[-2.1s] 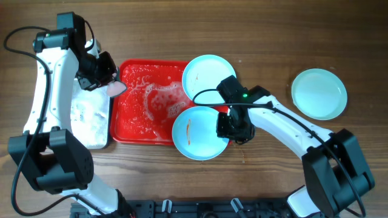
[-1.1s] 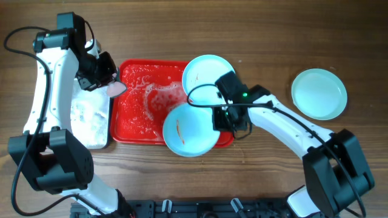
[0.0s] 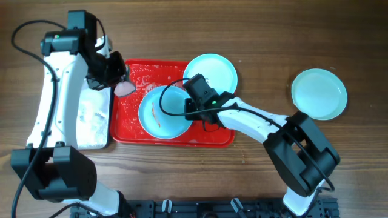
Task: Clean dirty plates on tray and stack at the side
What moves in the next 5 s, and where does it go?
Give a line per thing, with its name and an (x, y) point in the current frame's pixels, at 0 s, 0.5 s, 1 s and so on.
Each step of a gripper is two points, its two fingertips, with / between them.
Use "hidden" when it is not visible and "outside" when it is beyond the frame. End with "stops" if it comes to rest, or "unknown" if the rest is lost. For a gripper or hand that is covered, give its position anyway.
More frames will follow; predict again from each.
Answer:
pink sponge: (124, 88) (147, 105) (167, 129) (155, 116) (163, 112) (160, 112) (157, 122) (166, 114) (153, 126) (161, 115) (149, 115)
robot's left gripper: (122, 80)/(122, 80) (148, 97)/(148, 97) (167, 123)/(167, 123) (148, 111)/(148, 111) (172, 110)/(172, 110) (152, 100)/(152, 100) (153, 121)/(154, 121) (163, 104)/(163, 104) (152, 128)/(152, 128) (163, 106)/(163, 106) (144, 115)/(144, 115)

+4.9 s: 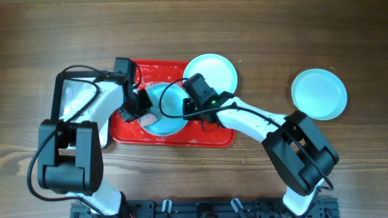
light blue plate with sauce streak: (162, 109) (163, 108) (165, 112) (158, 111) (160, 114) (159, 115) (156, 113) (156, 109) (155, 111) (150, 113) (156, 110)
light blue plate: (210, 79) (211, 79) (213, 78) (214, 77) (214, 77) (215, 76) stops
pink sponge: (147, 119) (158, 102) (168, 113) (164, 111) (154, 127) (150, 128) (150, 119) (155, 110) (165, 111) (143, 113) (151, 108)
robot's left gripper: (145, 114)/(145, 114) (157, 94)/(157, 94) (172, 103)/(172, 103) (161, 108)/(161, 108) (147, 117)/(147, 117) (158, 107)/(158, 107) (154, 102)/(154, 102) (152, 106)/(152, 106) (164, 108)/(164, 108) (134, 108)/(134, 108) (137, 126)/(137, 126)
robot's right gripper: (190, 110)/(190, 110) (190, 111)/(190, 111) (192, 109)/(192, 109) (187, 110)/(187, 110) (186, 110)/(186, 110) (192, 106)/(192, 106) (188, 108)/(188, 108) (184, 112)/(184, 112) (183, 111)/(183, 111) (178, 113)/(178, 113) (179, 113)/(179, 113)

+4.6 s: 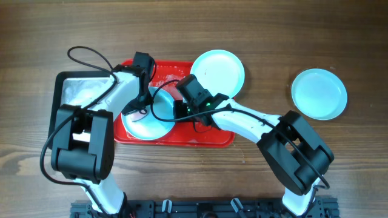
light blue plate with sauce streak: (149, 113) (157, 109) (161, 108) (158, 110) (155, 113) (153, 115) (150, 116) (154, 106) stops
pink sponge: (138, 113) (155, 107) (164, 104) (162, 107) (160, 110) (150, 115) (138, 120) (143, 107) (145, 111) (140, 116) (143, 113)
robot's left gripper: (133, 110)/(133, 110) (141, 125)/(141, 125) (166, 93)/(166, 93) (157, 105)/(157, 105) (164, 115)/(164, 115) (144, 106)/(144, 105) (135, 117)/(135, 117) (142, 99)/(142, 99) (145, 106)/(145, 106) (157, 108)/(157, 108) (133, 115)/(133, 115)
robot's right gripper: (178, 113)/(178, 113) (181, 113)/(181, 113) (188, 109)/(188, 109) (181, 114)/(182, 114) (181, 114)/(182, 114) (179, 114)/(179, 114) stops

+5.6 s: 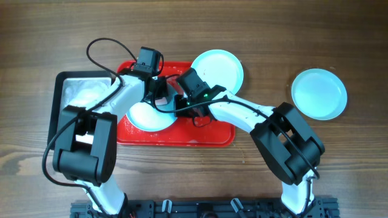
light blue plate with sauce streak: (152, 106) (149, 116) (145, 117) (146, 117) (157, 111) (181, 87) (187, 71) (184, 67) (184, 66) (180, 69) (175, 74)
pink sponge: (160, 99) (139, 116) (121, 122) (113, 115) (118, 109) (131, 106) (138, 104) stops
robot's left gripper: (159, 93)/(159, 93) (139, 111)/(139, 111) (118, 120)/(118, 120) (100, 102)/(100, 102) (109, 102)/(109, 102) (129, 97)/(129, 97) (135, 96)/(135, 96) stops
robot's right gripper: (178, 112)/(178, 112) (177, 113)/(177, 113) (172, 115)/(172, 115) (175, 116)/(175, 116) (184, 116)/(184, 116) (216, 73)/(216, 73) (209, 61)/(210, 61) (199, 66)/(199, 66) (201, 66)/(201, 66) (199, 66)/(199, 66) (193, 73)/(193, 73)

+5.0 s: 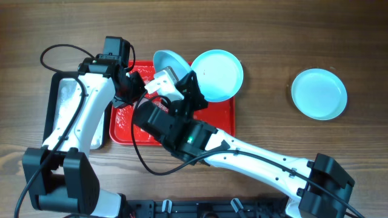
light blue plate with sauce streak: (175, 74) (172, 96) (199, 88) (274, 67) (325, 74) (322, 93) stops
light blue plate: (216, 76) (216, 76) (216, 76) (216, 76) (216, 76) (216, 76) (216, 76) (216, 76) (214, 75) (213, 75) (200, 85)
robot's right gripper: (193, 73)/(193, 73) (192, 95)/(193, 94) (222, 80)/(223, 80) (312, 68)/(312, 69) (356, 96)/(356, 96) (348, 105)/(350, 108) (313, 79)/(320, 86) (241, 72)/(251, 76) (241, 77)/(244, 79) (239, 80)/(240, 80) (225, 88)/(226, 88)

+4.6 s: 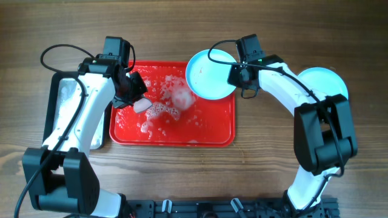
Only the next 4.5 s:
light blue plate: (213, 74) (197, 87) (182, 100) (176, 105) (175, 106) (170, 104) (172, 107) (171, 109) stops
pink sponge: (142, 105) (149, 103) (156, 102) (162, 108) (178, 117) (152, 108) (172, 122) (158, 117) (167, 109) (173, 115)
robot's left gripper: (138, 97)/(138, 97) (138, 97)/(138, 97) (142, 96)/(142, 96) (165, 105)/(165, 105) (181, 110)/(181, 110) (147, 100)/(147, 100) (174, 115)/(174, 115) (155, 98)/(155, 98) (171, 105)/(171, 105) (160, 106)/(160, 106)
robot's right gripper: (238, 80)/(238, 80) (215, 94)/(215, 94) (203, 103)/(203, 103) (201, 103)/(201, 103) (201, 103)/(201, 103) (196, 106)/(196, 106) stops

